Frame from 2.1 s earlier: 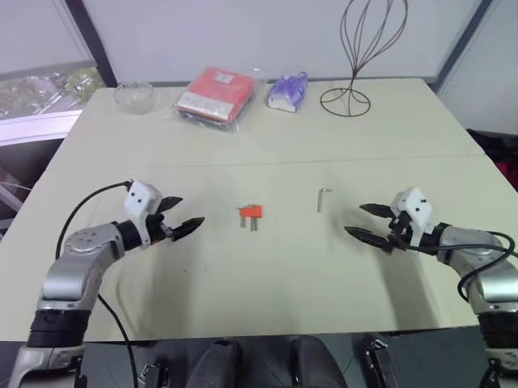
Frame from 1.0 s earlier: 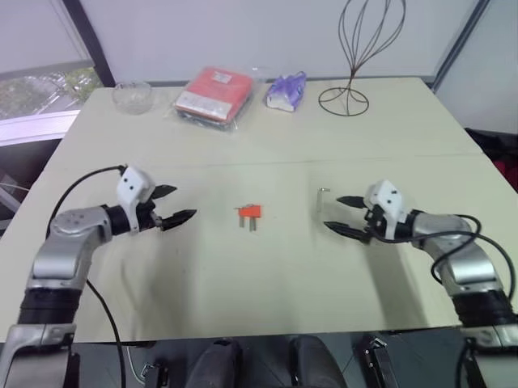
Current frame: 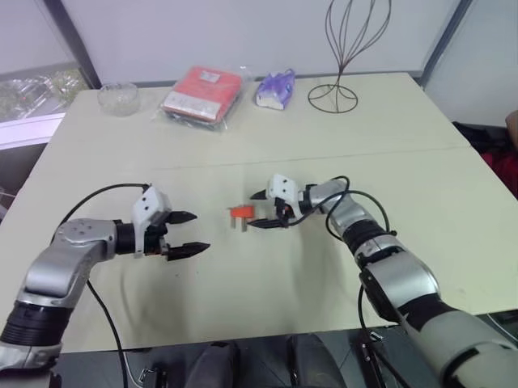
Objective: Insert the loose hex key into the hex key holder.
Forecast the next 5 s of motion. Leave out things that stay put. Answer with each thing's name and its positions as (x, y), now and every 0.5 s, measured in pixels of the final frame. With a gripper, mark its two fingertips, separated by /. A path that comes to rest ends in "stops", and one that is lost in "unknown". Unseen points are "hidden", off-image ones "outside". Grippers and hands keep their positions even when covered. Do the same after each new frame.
orange hex key holder: (241, 214) (243, 194) (245, 170) (243, 153) (242, 153) (242, 154) (241, 154) (242, 154) (242, 169) (241, 181) (240, 181)
left gripper: (197, 217)/(210, 245) (208, 198)/(221, 223) (222, 174)/(235, 196) (234, 154)/(249, 171) (241, 146)/(253, 158) (245, 146)/(256, 156) (245, 147)/(259, 160) (247, 150)/(256, 157) (249, 166)/(255, 171) (250, 178)/(255, 183) (248, 178)/(254, 183)
right gripper: (249, 198)/(247, 223) (250, 180)/(250, 202) (251, 157)/(255, 176) (249, 140)/(255, 157) (249, 143)/(253, 159) (247, 142)/(252, 159) (248, 140)/(254, 159) (248, 136)/(253, 167) (286, 152)/(274, 177) (321, 172)/(293, 179) (317, 180)/(294, 185)

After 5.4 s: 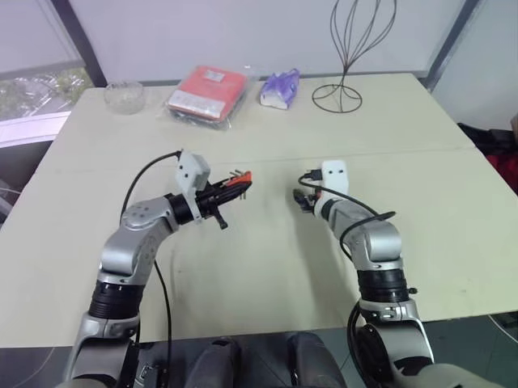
orange hex key holder: (239, 181) (243, 177) (248, 173) (259, 162) (263, 155) (264, 152) (265, 151) (267, 152) (269, 155) stops
silver hex key: (314, 198) (298, 164) (280, 120) (271, 114) (272, 117) (273, 118) (274, 119) (275, 120) stops
left gripper: (247, 178)/(253, 183) (251, 175)/(257, 179) (256, 171)/(262, 175) (265, 160)/(272, 165) (269, 152)/(276, 157) (270, 148)/(277, 153) (271, 148)/(278, 153) (272, 149)/(280, 154) (275, 153)/(282, 157) stops
right gripper: (314, 187)/(294, 190) (295, 151)/(288, 152) (280, 105)/(275, 106) (271, 97)/(266, 98) (271, 99)/(267, 101) (273, 100)/(268, 102) (273, 101)/(268, 103) (273, 103)/(268, 104) stops

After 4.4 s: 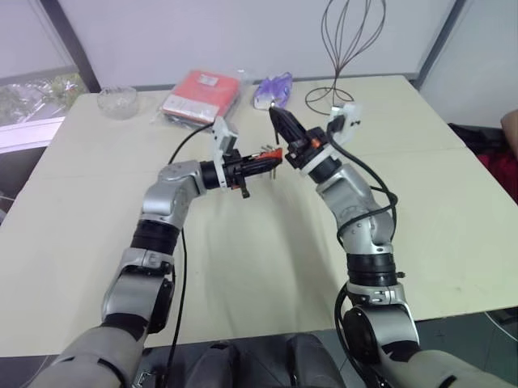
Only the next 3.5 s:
orange hex key holder: (270, 158) (271, 154) (272, 151) (264, 153) (261, 153) (258, 165) (253, 196) (248, 219)
silver hex key: (275, 124) (276, 123) (277, 122) (273, 129) (273, 138) (269, 161) (263, 197) (257, 220)
left gripper: (276, 155)/(282, 160) (277, 152)/(283, 157) (277, 148)/(285, 153) (270, 150)/(276, 155) (267, 151)/(274, 156) (264, 164)/(270, 168) (259, 193)/(265, 196) (256, 209)/(261, 212)
right gripper: (274, 107)/(269, 108) (274, 106)/(269, 107) (274, 105)/(269, 106) (274, 113)/(269, 115) (276, 123)/(268, 126) (285, 171)/(272, 186) (292, 200)/(277, 223) (290, 200)/(274, 221)

